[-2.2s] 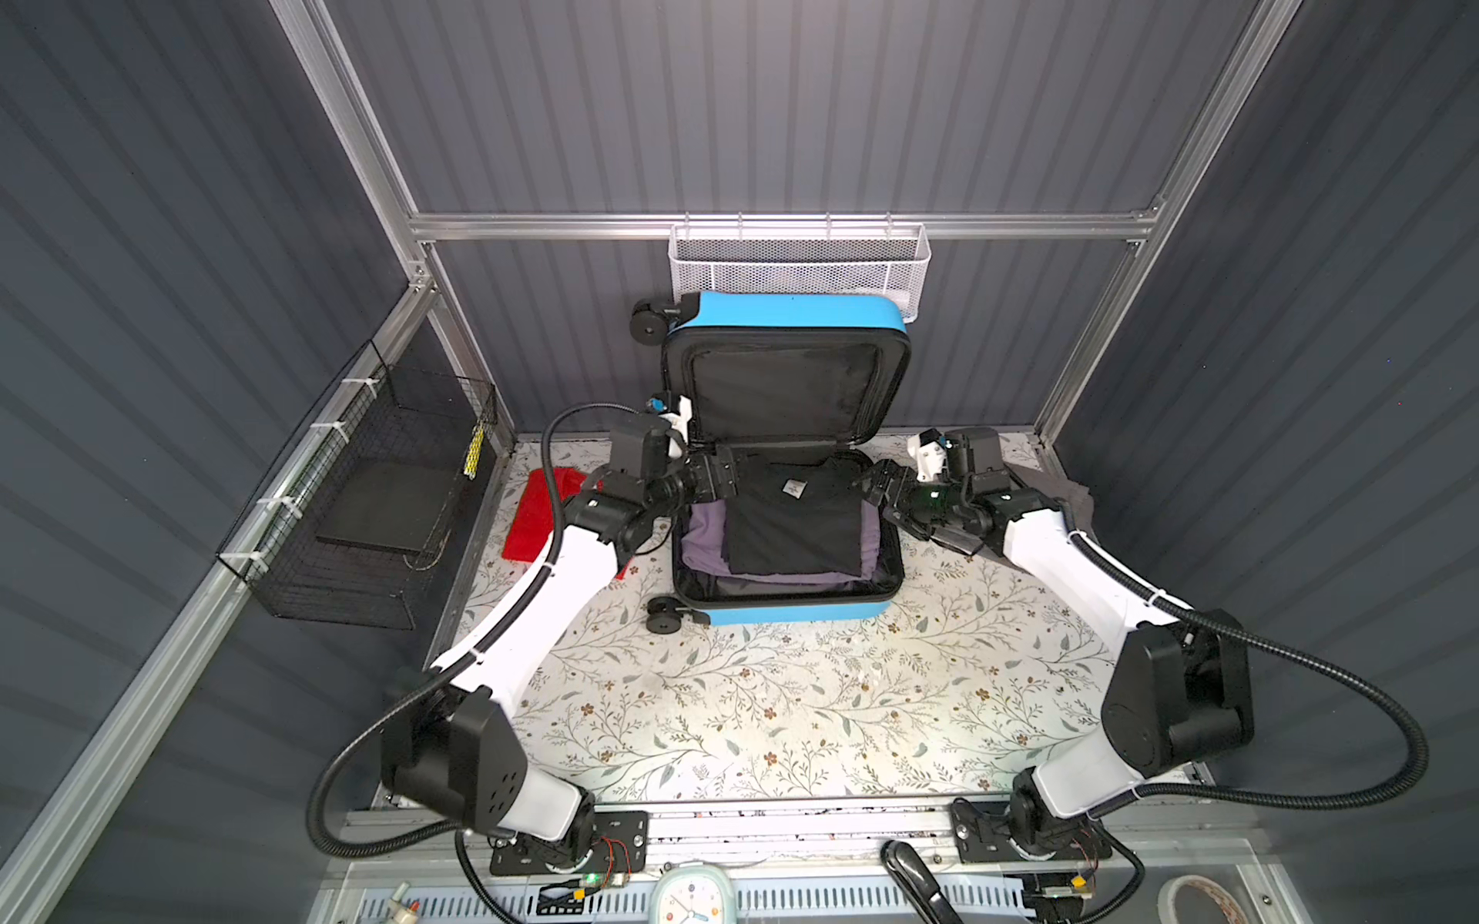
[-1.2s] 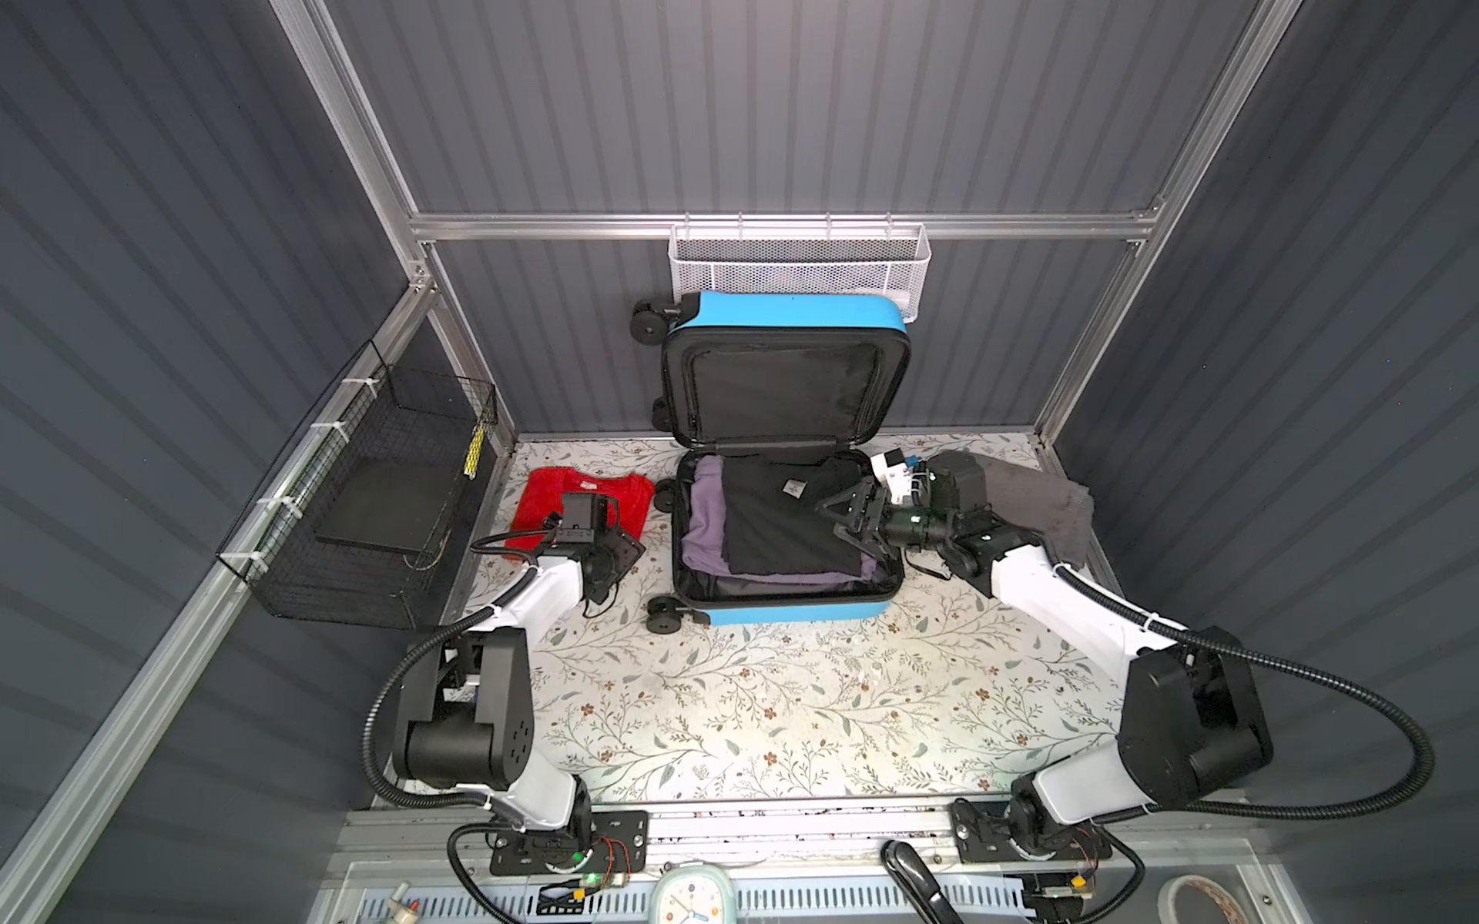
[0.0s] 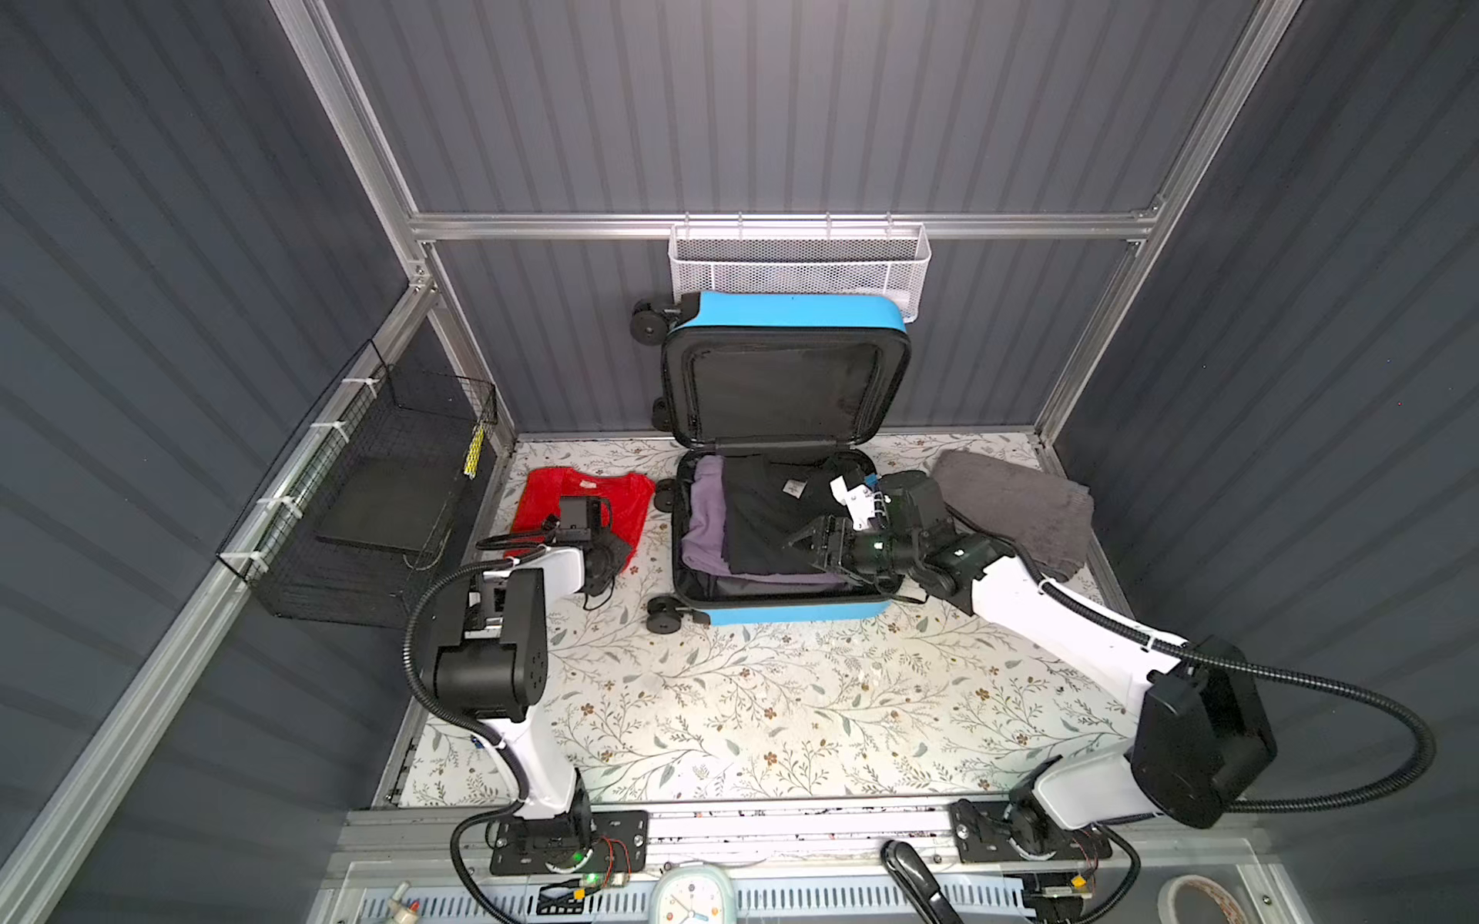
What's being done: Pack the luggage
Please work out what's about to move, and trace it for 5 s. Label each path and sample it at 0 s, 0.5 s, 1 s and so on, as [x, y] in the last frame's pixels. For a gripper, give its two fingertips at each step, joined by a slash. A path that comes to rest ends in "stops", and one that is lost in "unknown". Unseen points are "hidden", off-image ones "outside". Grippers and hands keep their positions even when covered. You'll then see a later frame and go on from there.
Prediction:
red T-shirt: [578, 515] [582, 534] [590, 547] [595, 557] [596, 568] [597, 578] [600, 584] [611, 575] [656, 534] [729, 485] [772, 457]
robot's left gripper: [614, 561]/[615, 559] [606, 566]/[607, 565] [604, 557]/[606, 555] [605, 560]/[606, 558] [609, 566]/[610, 564] [610, 560]/[611, 558] [614, 554]/[615, 552] [623, 564]/[624, 560] [619, 534]/[640, 492] [632, 506]/[653, 470] [697, 506]/[706, 474]
robot's right gripper: [783, 545]/[808, 557] [716, 571]/[744, 580] [636, 582]/[667, 599] [618, 560]/[653, 582] [615, 548]/[652, 572] [611, 546]/[649, 571] [611, 538]/[644, 561] [632, 545]/[634, 547] [643, 495]/[645, 497] [741, 454]/[742, 456] [779, 418]/[779, 419]

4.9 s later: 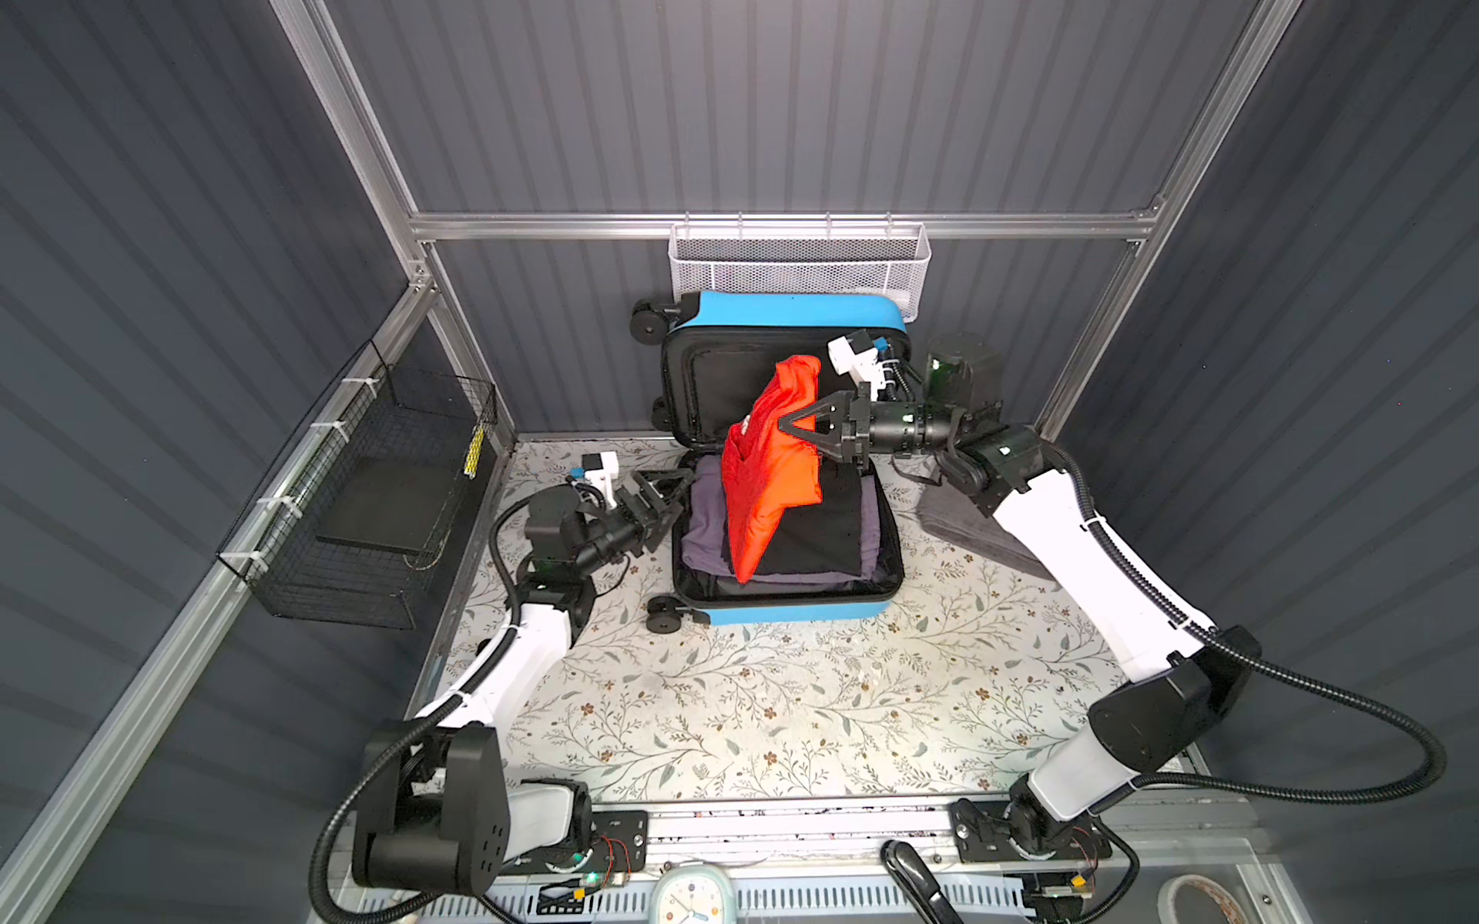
red T-shirt: [770, 464] [781, 427] [779, 410] [781, 425] [790, 464] [783, 511] [787, 519] stops
robot's left gripper: [679, 506]/[690, 474] [734, 496]/[728, 461] [763, 483]/[742, 450] [764, 464]/[751, 448] [733, 454]/[732, 452] [741, 490]/[743, 488] [751, 512]/[752, 511] [729, 539]/[761, 517] [731, 503]/[770, 487] [691, 516]/[740, 501] [753, 536]/[792, 524]
robot's right gripper: [778, 427]/[779, 428] [780, 386]/[780, 388] [779, 365]/[779, 367] [781, 377]/[781, 379] [837, 436]/[837, 438] [824, 491]/[825, 492] [827, 496]/[828, 497] [844, 504]/[857, 521] [843, 504]/[852, 512] [819, 541]/[829, 550] [821, 539]/[833, 549]

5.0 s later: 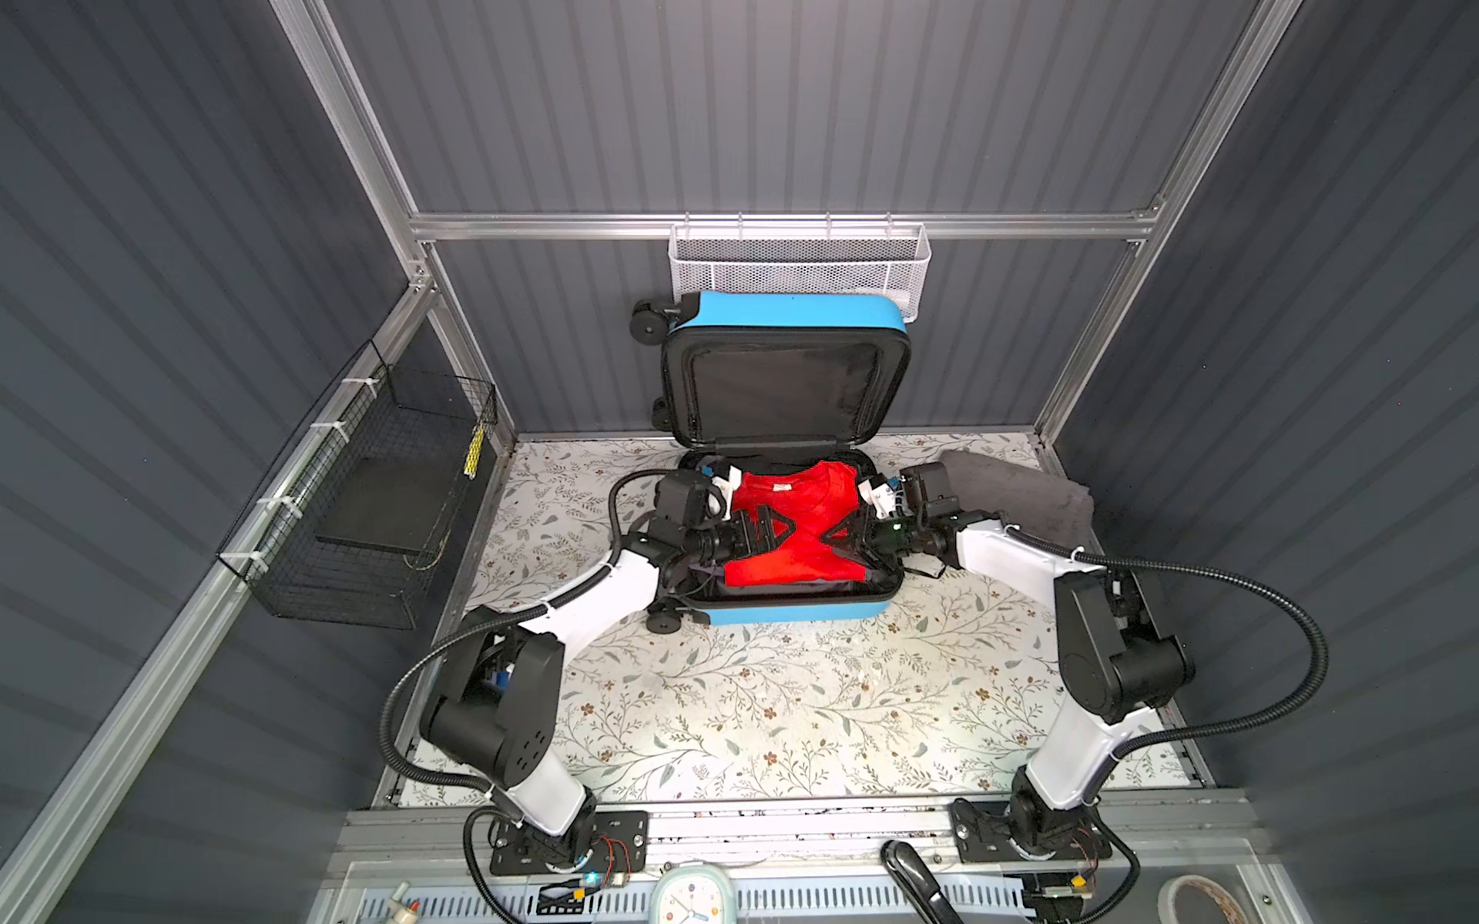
robot's left gripper: [753, 536]/[792, 524] [742, 534]/[784, 522] [765, 498]/[803, 489] [761, 530]/[799, 520] [777, 499]/[816, 492] [779, 491]/[818, 484] [788, 486]/[828, 478] [788, 485]/[828, 477] [787, 485]/[827, 477] [794, 490]/[833, 478] [826, 502]/[859, 478]
robot's right gripper: [821, 539]/[833, 549] [832, 532]/[844, 543] [828, 464]/[839, 475] [844, 481]/[854, 495] [1009, 473]/[1030, 515] [1038, 515]/[1064, 563] [1050, 527]/[1080, 576] [1043, 536]/[1073, 580] [1044, 543]/[1048, 550] [1038, 511]/[1041, 516] [1054, 461]/[1057, 466]

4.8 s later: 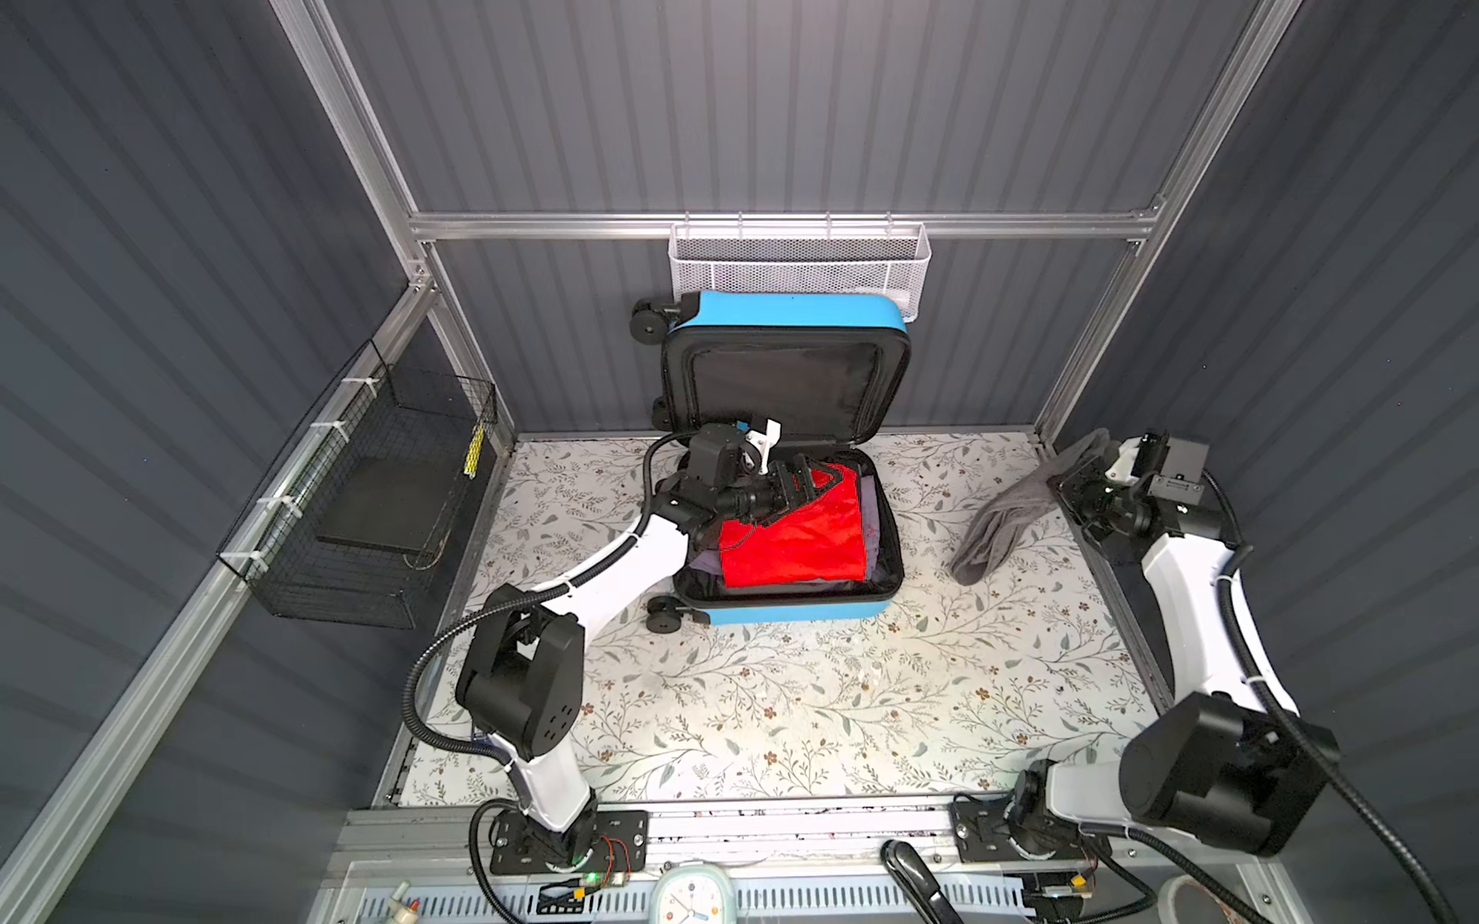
folded grey towel: [1021, 506] [1015, 458] [1010, 430] [1001, 426] [960, 433] [876, 440] [807, 449] [800, 474] [798, 508] stops
robot's left gripper: [805, 498]/[840, 478] [856, 508]/[881, 476] [899, 507]/[901, 460] [936, 499]/[920, 449] [913, 458]/[912, 457] [806, 431]/[805, 428] [749, 413]/[750, 411] [741, 503]/[742, 501] [729, 517]/[732, 513] [681, 532]/[709, 506] [706, 463]/[742, 444]
robot's right gripper: [1050, 482]/[1053, 487] [1055, 428]/[1056, 433] [1059, 388]/[1059, 393] [1041, 391]/[1041, 396] [1035, 397]/[1034, 402] [952, 445]/[953, 449] [878, 440]/[879, 444] [861, 505]/[863, 508] [861, 526]/[870, 541] [856, 526]/[871, 545] [889, 486]/[902, 497]

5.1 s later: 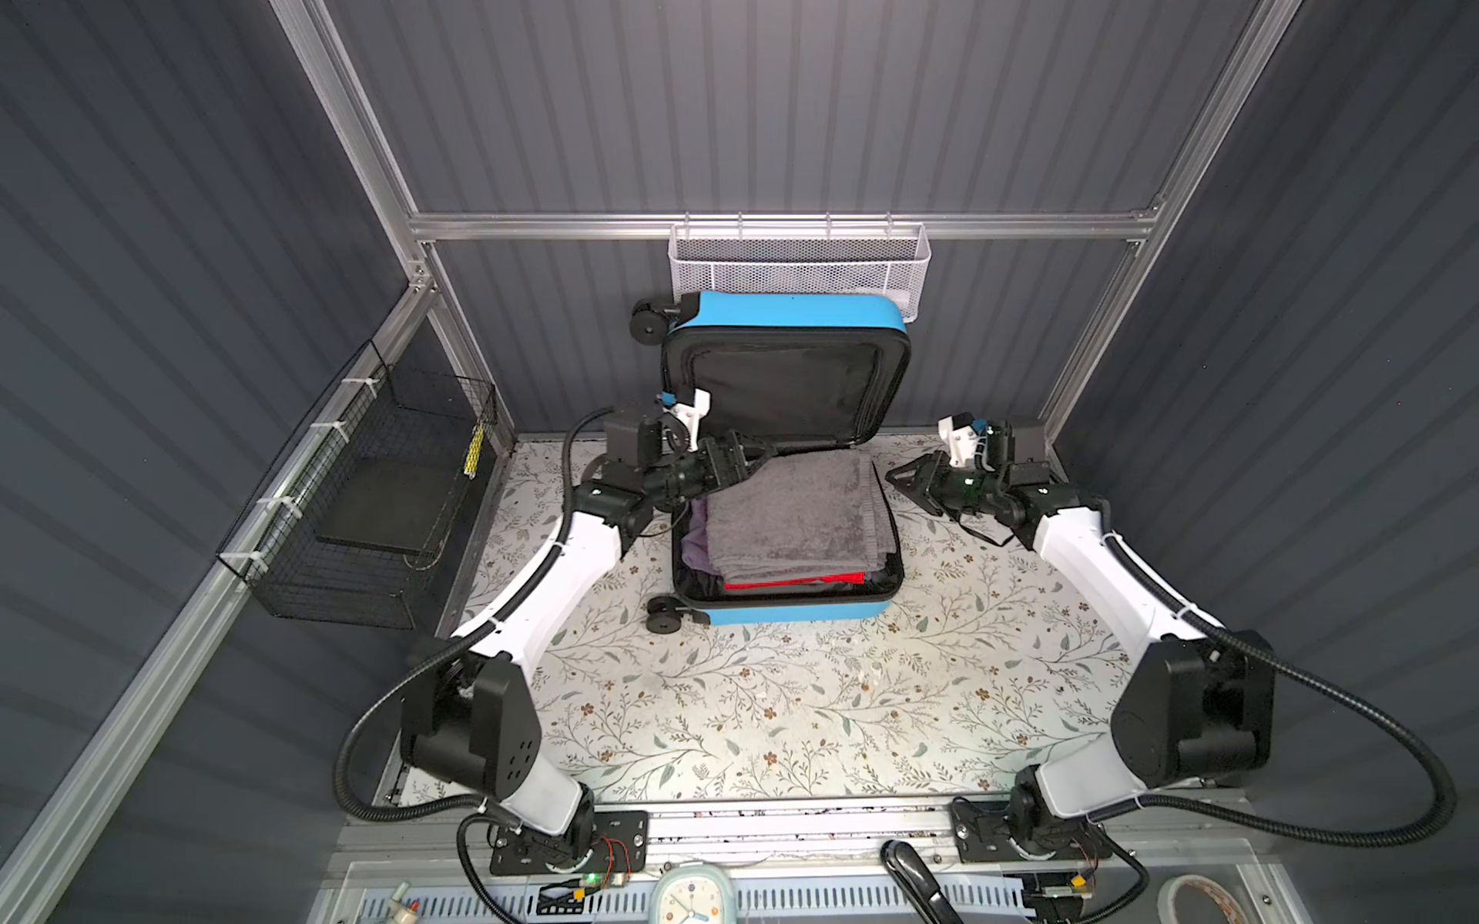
blue wheeled suitcase: [786, 460] [786, 460] [786, 460] [786, 460] [787, 469] [791, 494] [791, 510] [788, 517] [788, 517] [790, 517] [812, 525]
robot's left gripper: [733, 464]/[768, 447] [738, 518]/[774, 500] [720, 488]/[758, 472] [688, 305]/[741, 310] [693, 310]/[748, 314] [691, 378]/[743, 384] [666, 520]/[720, 528] [644, 461]/[697, 456] [669, 391]/[715, 396] [693, 411]/[731, 418] [695, 445]/[733, 458]
robot's right gripper: [887, 477]/[896, 485] [834, 518]/[841, 525] [848, 472]/[865, 488] [907, 451]/[926, 471] [924, 456]/[943, 479] [938, 455]/[956, 479] [941, 479]/[961, 503] [898, 562]/[921, 583] [858, 630]/[881, 648] [848, 611]/[866, 628] [880, 596]/[896, 618]

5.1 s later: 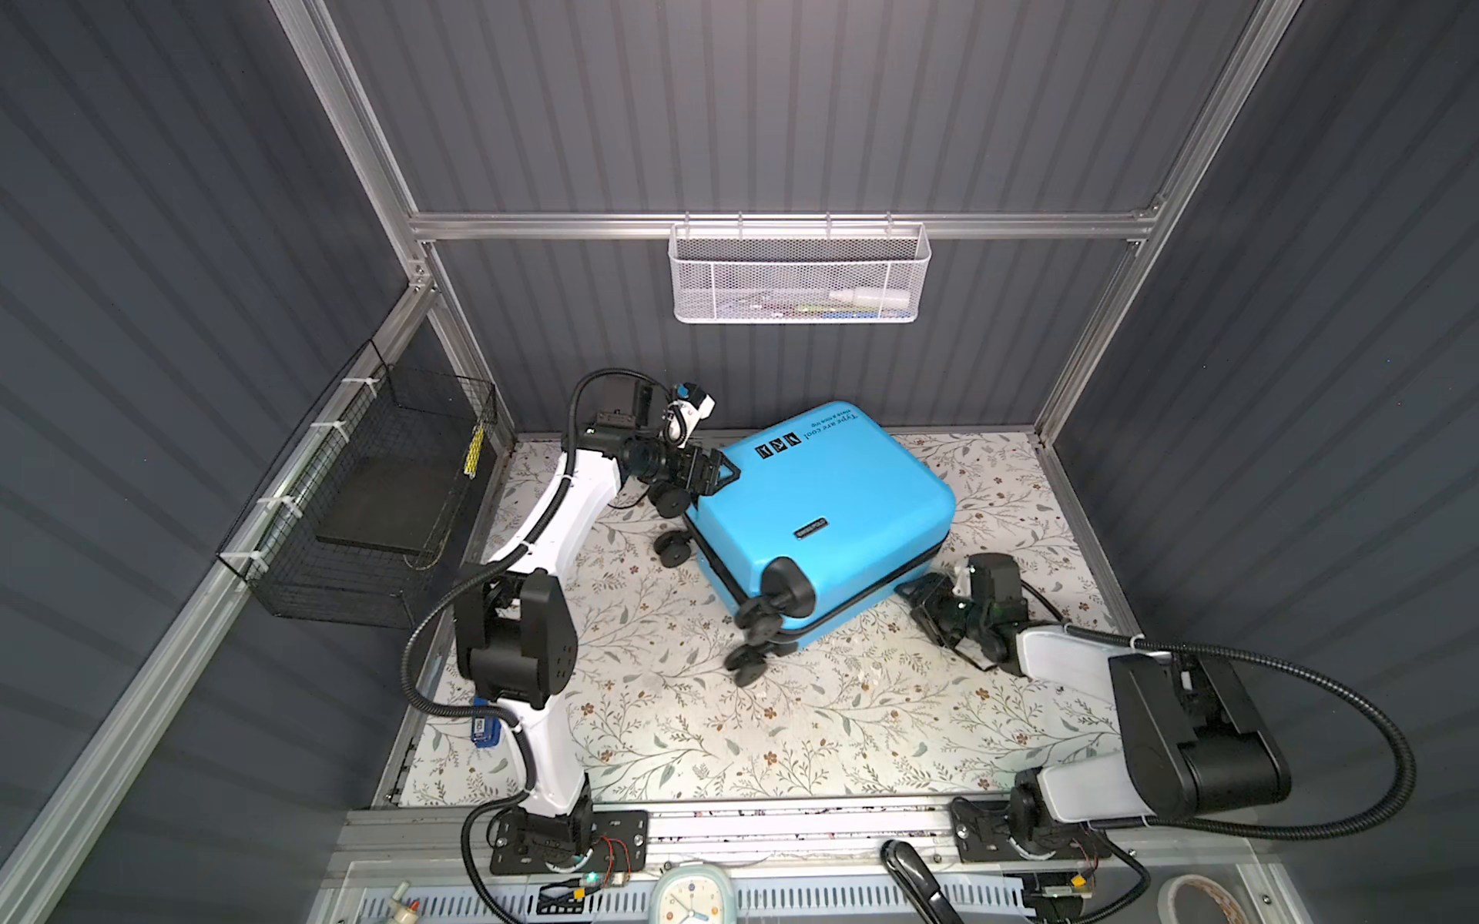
robot's left gripper: [701, 463]/[740, 477] [703, 526]/[751, 533] [669, 485]/[720, 479] [703, 481]/[744, 473] [693, 512]/[734, 503] [695, 494]/[739, 488] [676, 491]/[718, 477] [680, 500]/[720, 485] [669, 466]/[711, 451] [703, 442]/[737, 427] [718, 456]/[752, 442]
robot's right gripper: [894, 588]/[909, 611] [908, 504]/[923, 525] [943, 522]/[960, 546] [899, 523]/[915, 544] [876, 556]/[895, 574] [926, 525]/[941, 547] [905, 478]/[913, 504] [901, 462]/[903, 489] [937, 499]/[939, 509] [902, 494]/[904, 499] [890, 498]/[894, 508]

